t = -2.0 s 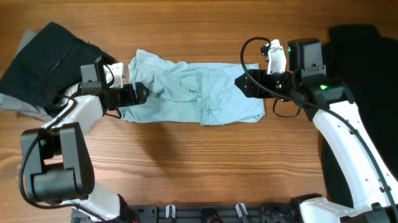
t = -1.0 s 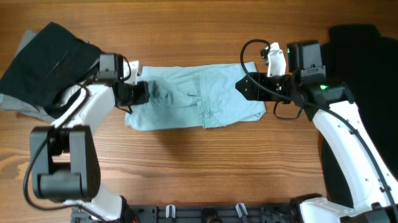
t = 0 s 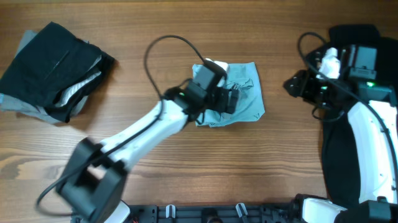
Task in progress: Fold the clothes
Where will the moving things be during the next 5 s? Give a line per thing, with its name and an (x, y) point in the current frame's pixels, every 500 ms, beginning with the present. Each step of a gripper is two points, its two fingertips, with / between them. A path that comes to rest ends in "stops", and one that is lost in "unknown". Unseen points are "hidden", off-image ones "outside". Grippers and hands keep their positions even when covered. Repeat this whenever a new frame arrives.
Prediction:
light blue shirt: (228, 95) (228, 95) (228, 95) (228, 95) (229, 95) (229, 95) (230, 95) (234, 96) (236, 96) (233, 95) (216, 87)
robot's left gripper: (208, 90)/(236, 97) (130, 77)/(164, 74) (132, 79)/(166, 75) (132, 79)/(166, 75) (132, 79)/(166, 75) (132, 79)/(166, 75) (132, 79)/(166, 75) (133, 79)/(166, 76) (166, 90)/(189, 88) (217, 123)/(217, 123) (179, 72)/(193, 62)
robot's right gripper: (282, 84)/(297, 92) (228, 111)/(230, 110) (224, 93)/(239, 88) (218, 88)/(218, 88) (255, 78)/(275, 82) (255, 56)/(258, 57) (259, 59)/(269, 61) (254, 113)/(255, 114) (269, 101)/(282, 105) (270, 98)/(284, 102) (249, 77)/(252, 77)

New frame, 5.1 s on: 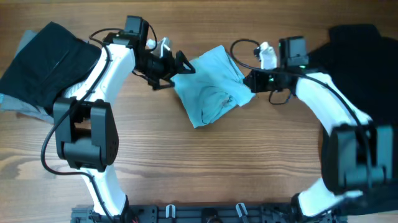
light blue shirt: (212, 85) (212, 85) (217, 84) (190, 69) (131, 54) (88, 67) (45, 81) (43, 85) stops
robot's left gripper: (176, 82)/(194, 71) (183, 103)/(200, 92) (206, 95)/(214, 88) (190, 96)/(191, 96) (95, 13)/(96, 13) (15, 101)/(28, 73) (48, 90)/(50, 88) (38, 84)/(74, 66) (21, 116)/(66, 96) stops
robot's right gripper: (244, 81)/(245, 81) (232, 94)/(232, 94) (232, 94)/(232, 94) (257, 91)/(257, 92) (260, 89)/(261, 89) (260, 89)/(261, 89) (260, 87)/(261, 87) (287, 75)/(296, 74) (280, 89)/(311, 90) (266, 124)/(300, 108) (256, 127)/(286, 112)

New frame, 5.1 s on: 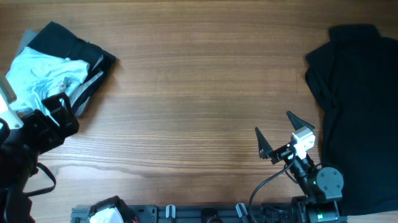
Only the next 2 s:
robot's left gripper: (21, 116)/(65, 96) (39, 99)/(90, 97) (93, 125)/(128, 125) (99, 119)/(131, 118) (97, 119)/(129, 118)

